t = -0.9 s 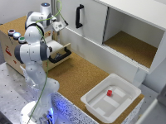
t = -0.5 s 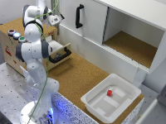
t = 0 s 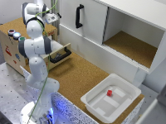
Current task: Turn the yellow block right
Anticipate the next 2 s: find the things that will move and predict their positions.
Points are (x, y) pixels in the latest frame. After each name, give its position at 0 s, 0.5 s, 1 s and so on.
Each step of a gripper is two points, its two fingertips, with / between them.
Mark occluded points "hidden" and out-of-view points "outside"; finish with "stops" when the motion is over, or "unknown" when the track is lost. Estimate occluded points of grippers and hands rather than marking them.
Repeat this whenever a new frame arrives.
gripper: (45, 24)/(37, 27) (46, 26)/(38, 29) (46, 27)/(38, 30) (44, 28)/(40, 29) (42, 25)/(39, 26)

